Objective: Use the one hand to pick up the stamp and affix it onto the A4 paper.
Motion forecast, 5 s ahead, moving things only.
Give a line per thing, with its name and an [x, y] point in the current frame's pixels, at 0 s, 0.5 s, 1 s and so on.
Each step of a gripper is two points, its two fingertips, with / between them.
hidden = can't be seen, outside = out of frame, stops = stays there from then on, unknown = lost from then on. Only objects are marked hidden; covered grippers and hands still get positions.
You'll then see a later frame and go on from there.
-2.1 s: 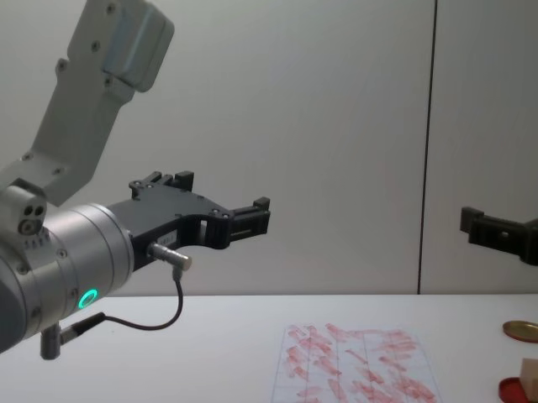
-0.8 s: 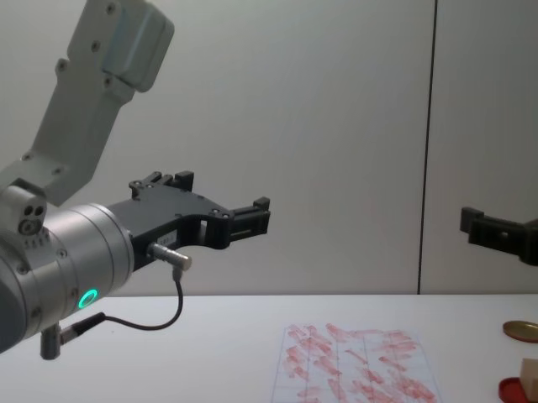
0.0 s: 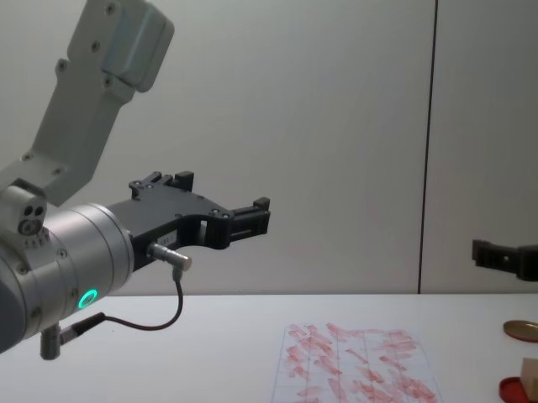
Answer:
wooden block stamp: [533, 380] [533, 380] [533, 380] [533, 380] [533, 380] [533, 380] [532, 381] [530, 382] [528, 384] [525, 361] [522, 322]
right gripper: [477, 250]/[536, 238] [488, 274]/[536, 261] [498, 298]/[536, 285] [508, 322]/[536, 308] [511, 338]/[536, 326] [514, 354]/[536, 344] [514, 364]/[536, 356] [512, 366]/[536, 359] [510, 367]/[536, 362] [509, 344]/[535, 340] [507, 304]/[533, 302]

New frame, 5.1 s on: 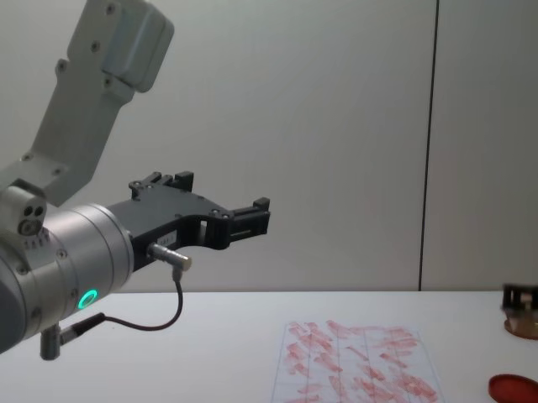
wooden block stamp: [521, 314] [485, 278] [429, 328] [414, 393] [403, 401] hidden hidden hidden hidden [490, 301] [533, 331]
right gripper: [507, 296]/[533, 294] [474, 260]/[498, 258] [418, 311]/[440, 308] [402, 377]/[425, 372] [388, 394]/[411, 389] [381, 397]/[405, 392] [381, 399]/[405, 394] [397, 379]/[421, 374] [434, 325]/[458, 321] [476, 288]/[498, 284] [521, 317]/[536, 314]

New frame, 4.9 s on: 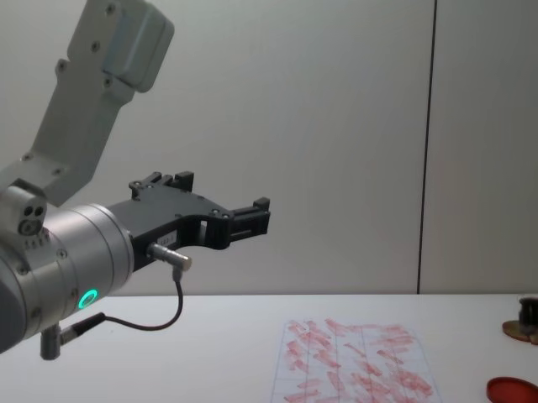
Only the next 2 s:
wooden block stamp: [534, 325] [530, 354] [519, 379] stops
right gripper: [522, 311]/[536, 307] [517, 343]/[536, 339] [497, 364]/[536, 358] [498, 331]/[536, 322] [498, 297]/[536, 286]

